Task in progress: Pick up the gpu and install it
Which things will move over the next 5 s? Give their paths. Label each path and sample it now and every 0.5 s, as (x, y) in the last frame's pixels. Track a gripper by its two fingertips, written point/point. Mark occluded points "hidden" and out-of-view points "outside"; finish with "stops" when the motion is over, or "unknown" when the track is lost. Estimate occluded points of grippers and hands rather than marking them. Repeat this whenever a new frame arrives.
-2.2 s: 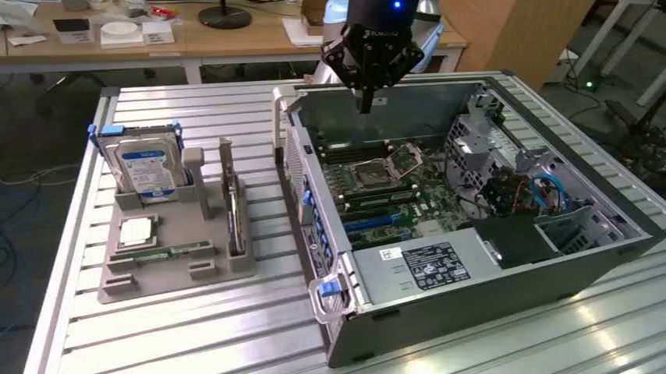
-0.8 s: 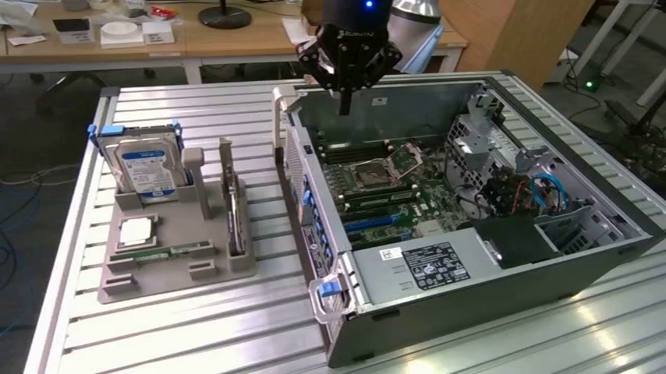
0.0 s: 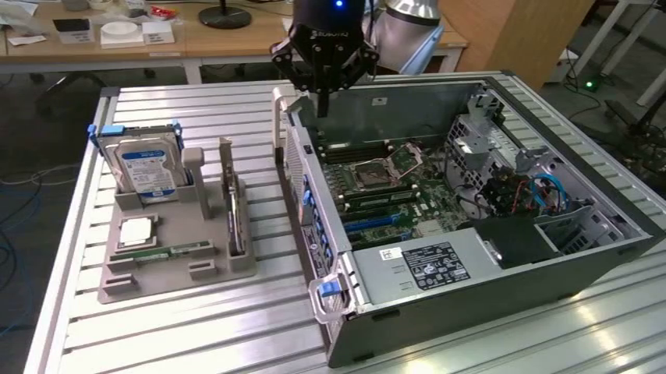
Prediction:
gripper: (322, 113)/(322, 113) (309, 114)/(309, 114) (296, 115)/(296, 115) (283, 116)/(283, 116) (269, 117)/(269, 117) (254, 119)/(254, 119) (239, 120)/(239, 120) (223, 121)/(222, 121) (213, 122)/(212, 122) stops

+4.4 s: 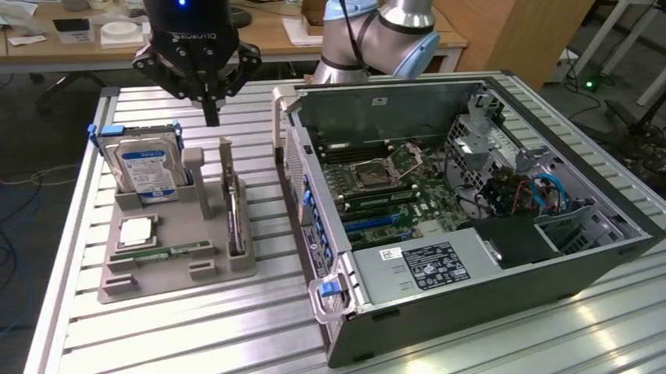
gripper: (213, 122)/(212, 122) (213, 122)/(212, 122) (213, 122)/(212, 122) (221, 122)/(204, 123) (228, 121)/(196, 123) (230, 122)/(193, 126) (231, 130)/(194, 134) (232, 138)/(195, 142) (233, 144)/(197, 148) (234, 149)/(198, 154) (234, 155)/(199, 159)

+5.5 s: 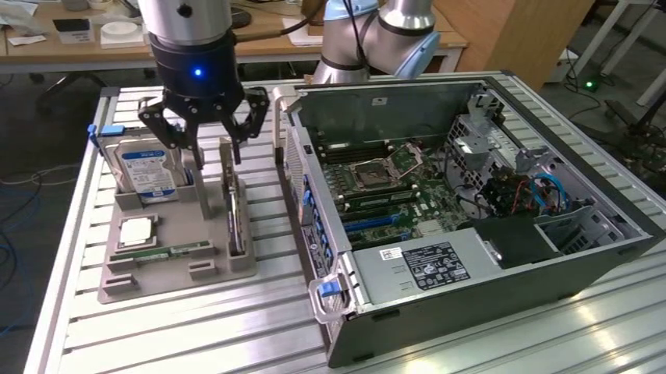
gripper: (235, 160)/(201, 164) (237, 164)/(203, 169) (240, 168)/(207, 173) (242, 171)/(209, 176) (243, 176)/(210, 180) (244, 183)/(211, 188) (244, 189)/(212, 194) (245, 193)/(213, 198) (246, 196)/(215, 202) (246, 200)/(215, 205) (247, 204)/(216, 209)

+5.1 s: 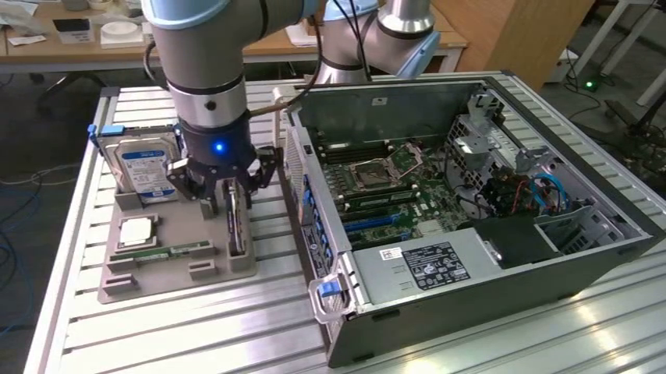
gripper: (247, 205)/(217, 210) (247, 209)/(218, 214) (248, 213)/(219, 217) (249, 216)/(220, 220) (249, 216)/(220, 220) (250, 217)/(221, 221) (250, 216)/(221, 220) (250, 216)/(221, 221) (248, 217)/(224, 221) (242, 218)/(230, 220) (242, 218)/(230, 220)

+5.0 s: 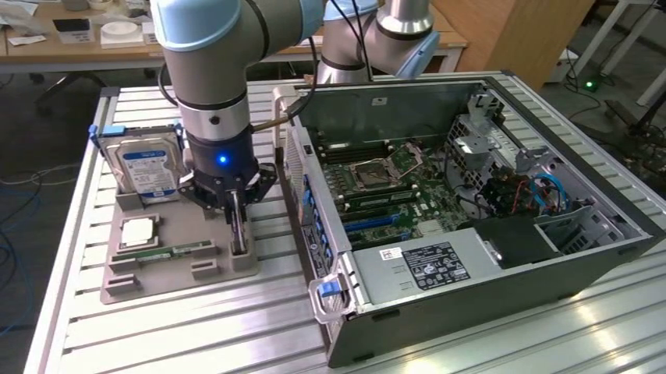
graphics card: (234, 203) (233, 197) (233, 191) (232, 185) (229, 175) (227, 165) (225, 154) (223, 142) (222, 127) (220, 116) (223, 107)
gripper: (242, 218)/(230, 220) (242, 218)/(230, 220) (240, 210)/(228, 211) (239, 200)/(227, 201) (238, 189)/(225, 191) (236, 178)/(223, 180) (235, 166)/(221, 168) (233, 153)/(219, 155) (230, 132)/(215, 134) (228, 117)/(213, 118) (231, 114)/(215, 115)

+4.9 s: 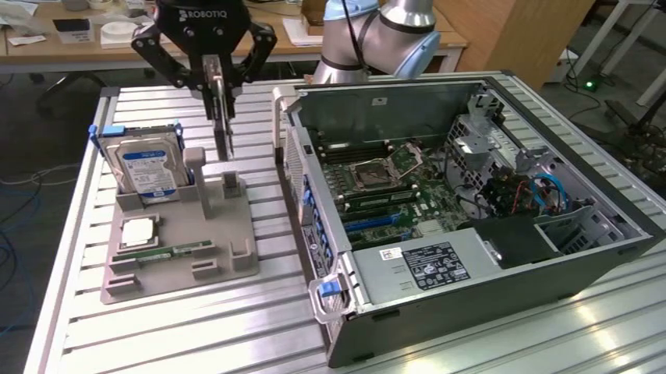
graphics card: (219, 107) (241, 105) (259, 103) (278, 102) (298, 100) (317, 99) (336, 97) (356, 97) (372, 96) (385, 96) (396, 96)
gripper: (229, 114)/(213, 115) (245, 113)/(230, 114) (265, 111)/(250, 112) (284, 109)/(269, 110) (302, 108)/(288, 109) (320, 107)/(307, 108) (337, 105)/(324, 106) (354, 104)/(341, 105) (369, 103)/(356, 104) (384, 102)/(372, 103) (395, 101)/(383, 102)

